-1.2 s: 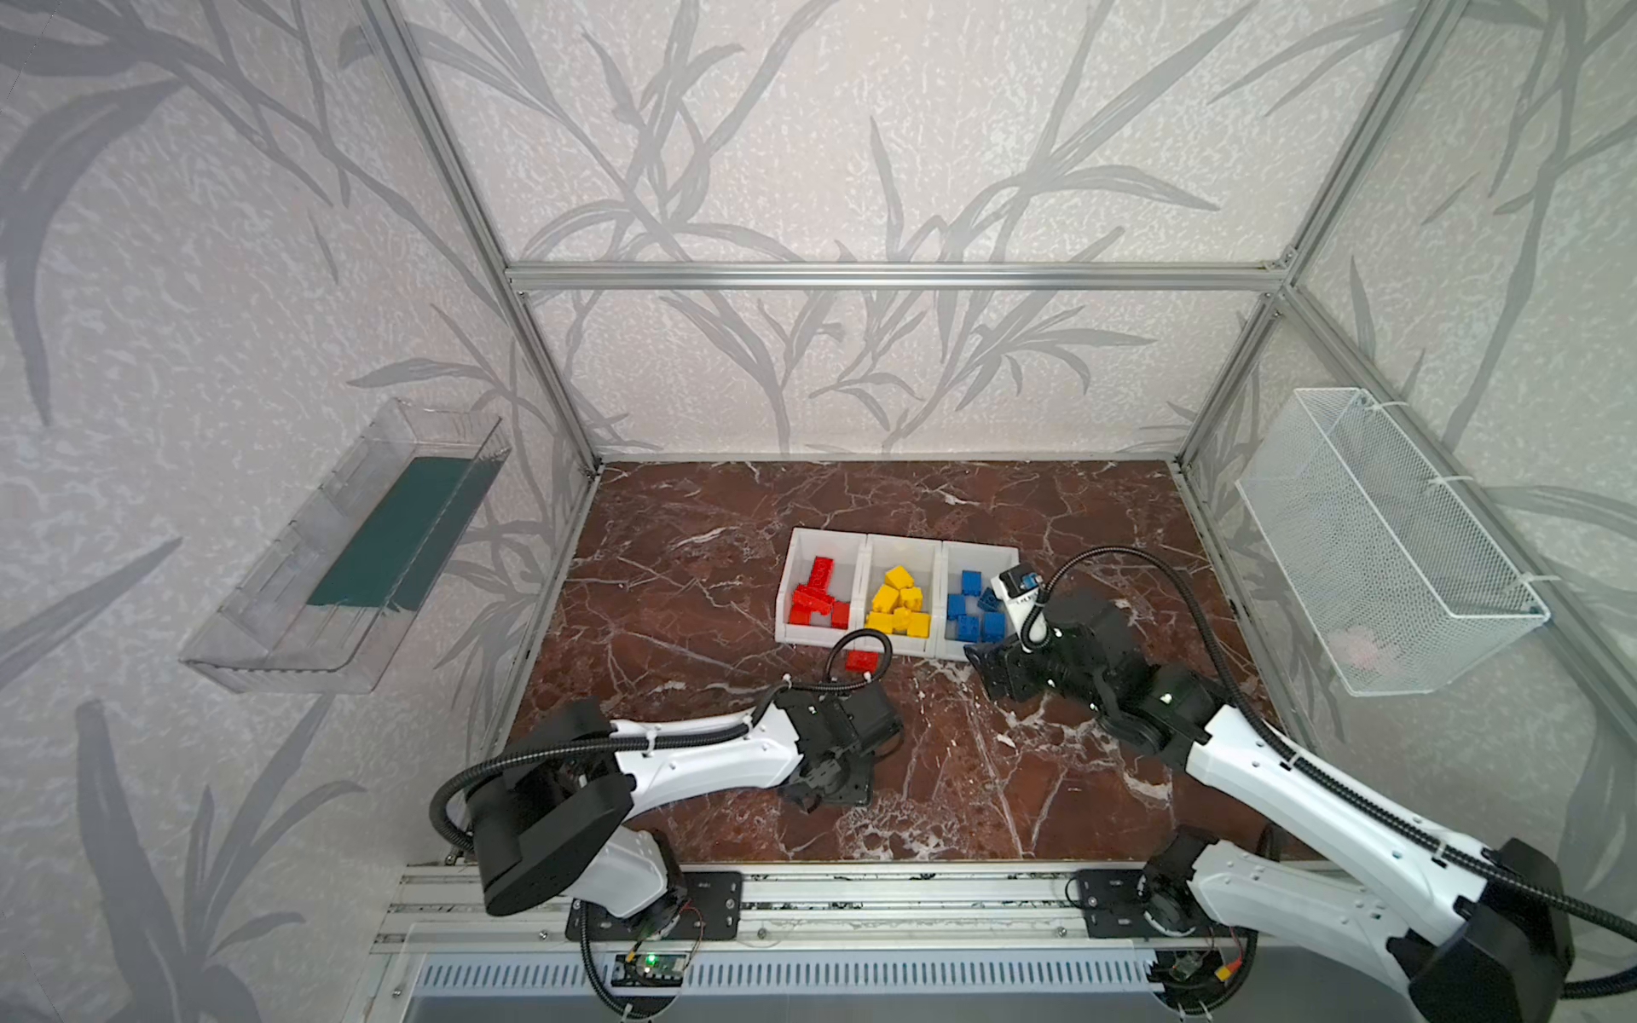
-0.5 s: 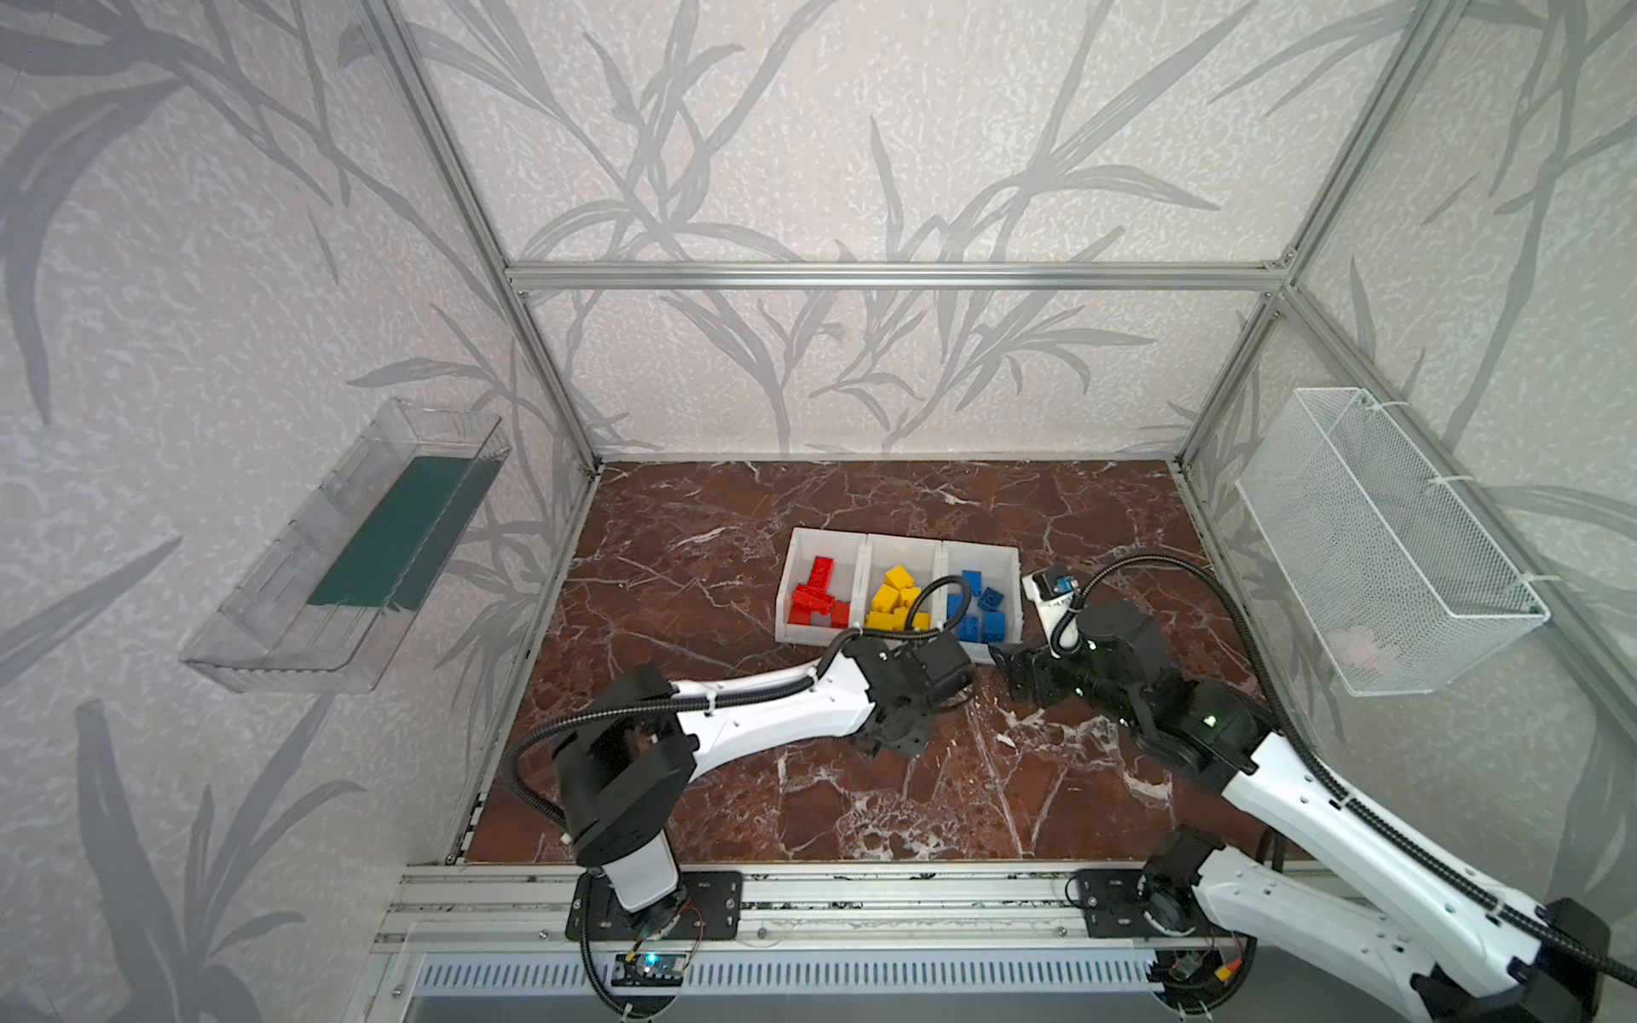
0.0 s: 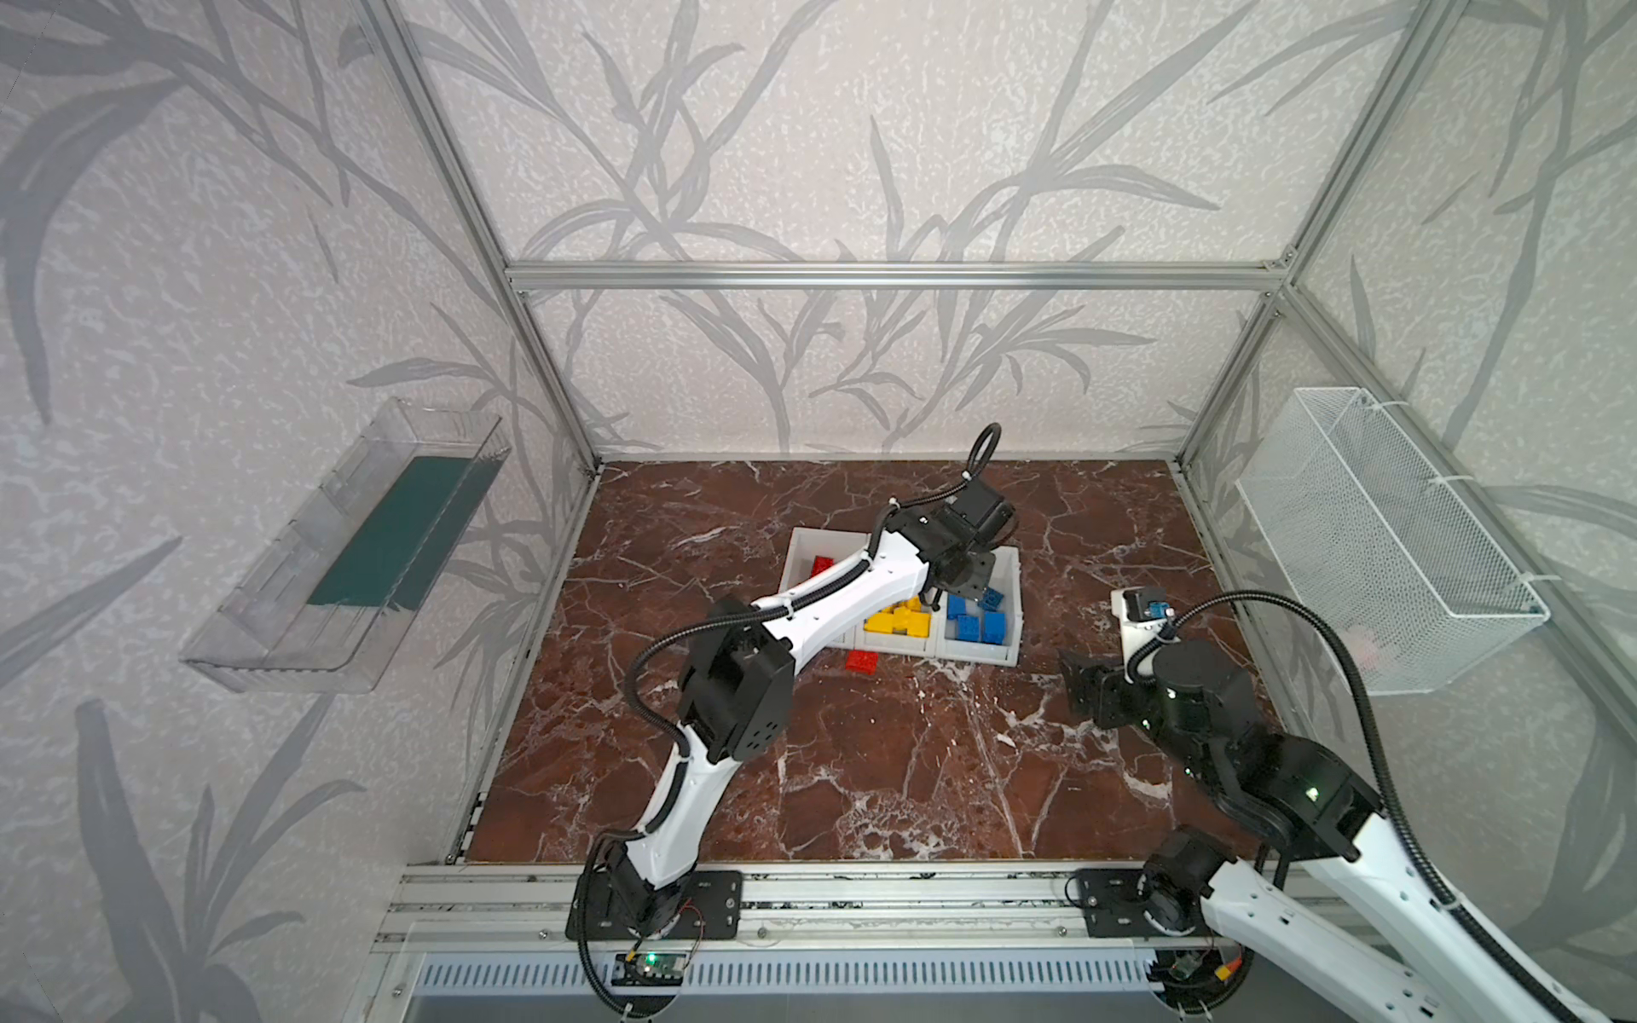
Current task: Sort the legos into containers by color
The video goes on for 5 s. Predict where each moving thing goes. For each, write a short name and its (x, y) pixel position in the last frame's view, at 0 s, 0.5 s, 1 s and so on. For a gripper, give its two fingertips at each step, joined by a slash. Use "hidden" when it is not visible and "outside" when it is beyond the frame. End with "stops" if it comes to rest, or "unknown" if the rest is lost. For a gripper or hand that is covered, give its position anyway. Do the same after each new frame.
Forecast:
red lego brick: (862, 662) (862, 662) (862, 662) (862, 662) (862, 662) (862, 660) hidden hidden hidden hidden (829, 591)
robot's left gripper: (948, 570)/(972, 578) (959, 564)/(997, 578) (897, 571)/(937, 578) (756, 625)/(800, 619) (721, 674)/(766, 663) (725, 681)/(769, 669) (725, 683)/(769, 670) stops
robot's right gripper: (1057, 652)/(1116, 641) (1076, 669)/(1137, 663) (1037, 687)/(1092, 675) (929, 717)/(977, 697) (850, 701)/(893, 681) (854, 681)/(892, 656) (842, 675)/(870, 646) (849, 678)/(860, 664) (816, 614)/(828, 599) (816, 566)/(833, 552) (810, 573)/(842, 549)

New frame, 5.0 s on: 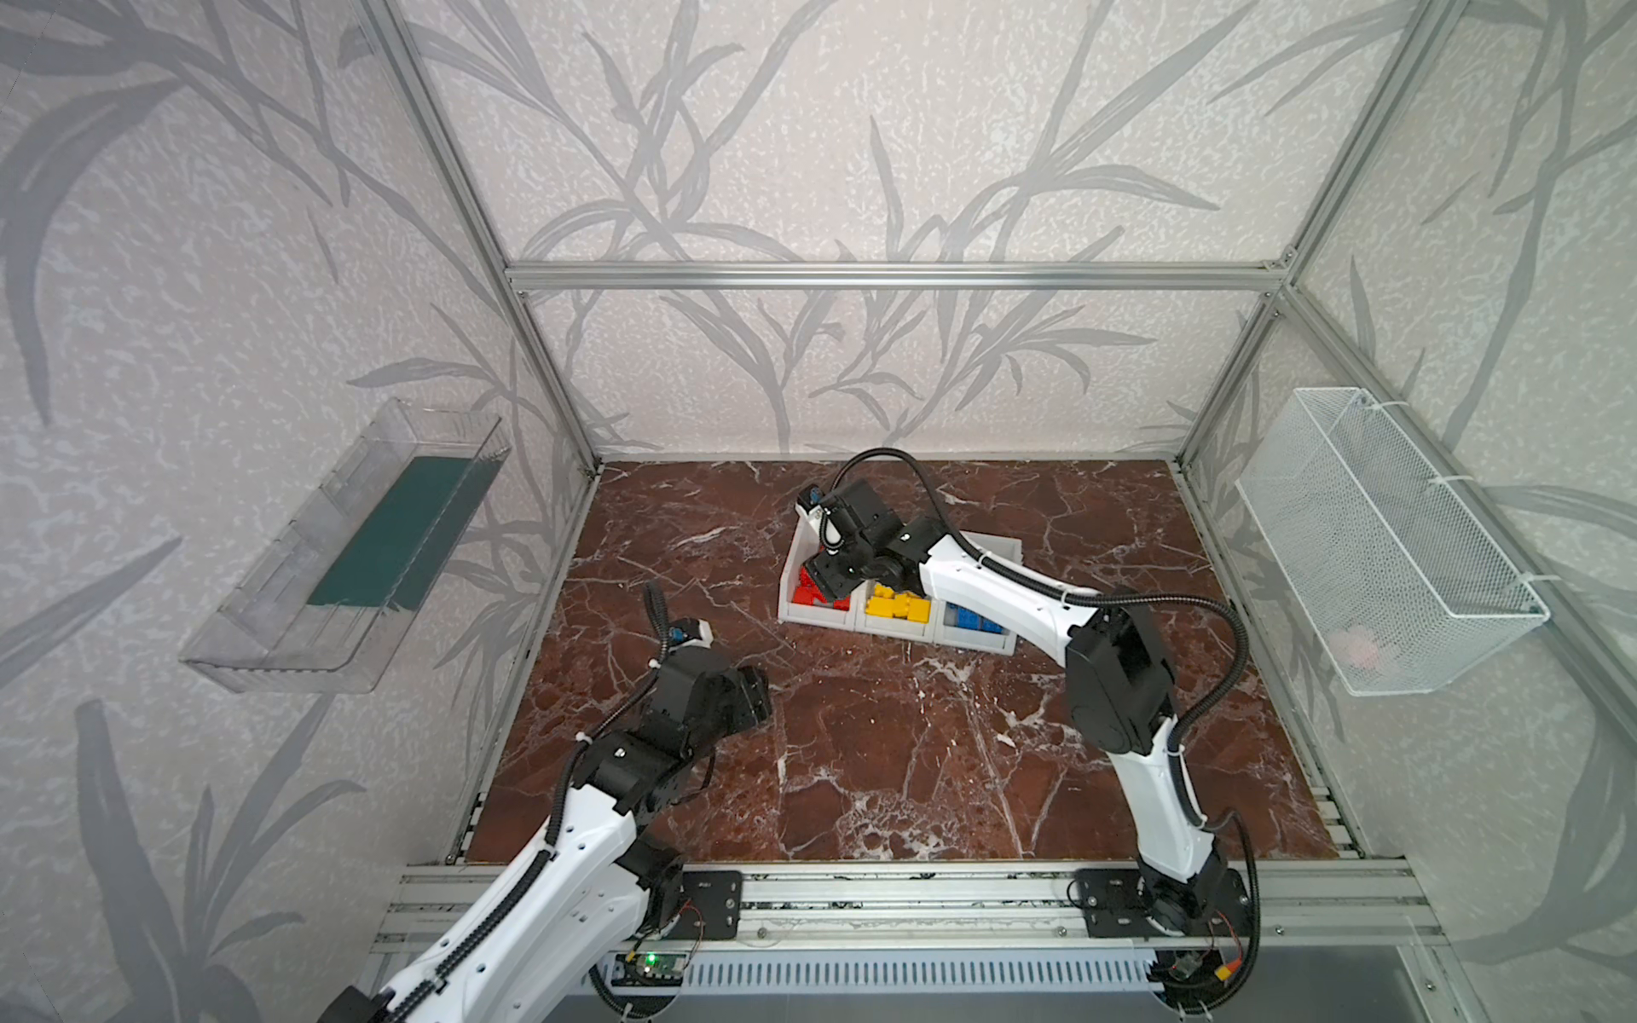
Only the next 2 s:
robot's left gripper: (720, 694)/(763, 677) (684, 644)/(746, 628) (600, 561)/(682, 542) (603, 625)/(679, 607) (628, 622)/(690, 610)
robot's right gripper: (810, 573)/(842, 549) (902, 523)/(944, 502) (1077, 571)/(1134, 563) (1088, 619)/(1147, 616) (1069, 624)/(1132, 623)

